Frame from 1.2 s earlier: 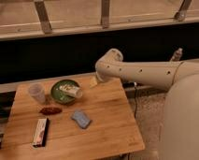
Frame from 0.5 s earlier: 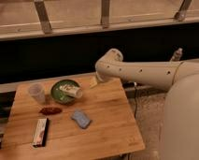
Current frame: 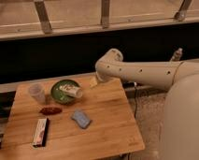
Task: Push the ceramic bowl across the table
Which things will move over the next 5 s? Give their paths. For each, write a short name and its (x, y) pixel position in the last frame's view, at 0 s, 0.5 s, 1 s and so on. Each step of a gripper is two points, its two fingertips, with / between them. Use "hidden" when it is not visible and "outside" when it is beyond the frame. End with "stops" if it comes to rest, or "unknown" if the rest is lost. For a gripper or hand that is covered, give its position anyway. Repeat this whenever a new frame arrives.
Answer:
robot's right gripper: (91, 87)/(108, 79) (91, 87)/(108, 79) (91, 86)/(108, 77) (84, 81)/(98, 70) (75, 82)/(88, 69) (66, 82)/(77, 70) (66, 83)/(78, 72) (76, 92)/(87, 81) (80, 98)/(91, 87) (80, 98)/(91, 87) (78, 100)/(88, 91)

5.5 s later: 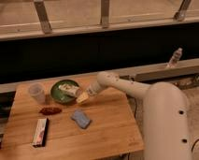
green ceramic bowl: (65, 92) (65, 90) (64, 89) (63, 89) (60, 88) (60, 88) (60, 88) (60, 88) (57, 85) (54, 84) (53, 84)
patterned paper cup: (70, 90) (68, 88) (66, 88) (65, 87) (64, 87) (64, 87) (64, 87) (63, 87) (59, 84) (57, 84) (57, 84)
robot's right gripper: (77, 101)/(88, 93) (71, 99)/(82, 90) (67, 98)/(78, 89) (65, 96)/(75, 87) (63, 94)/(73, 85) (66, 96)/(76, 87) (73, 100)/(83, 91) (65, 98)/(75, 89) (60, 96)/(68, 87) (57, 95)/(65, 86) (60, 94)/(69, 84)

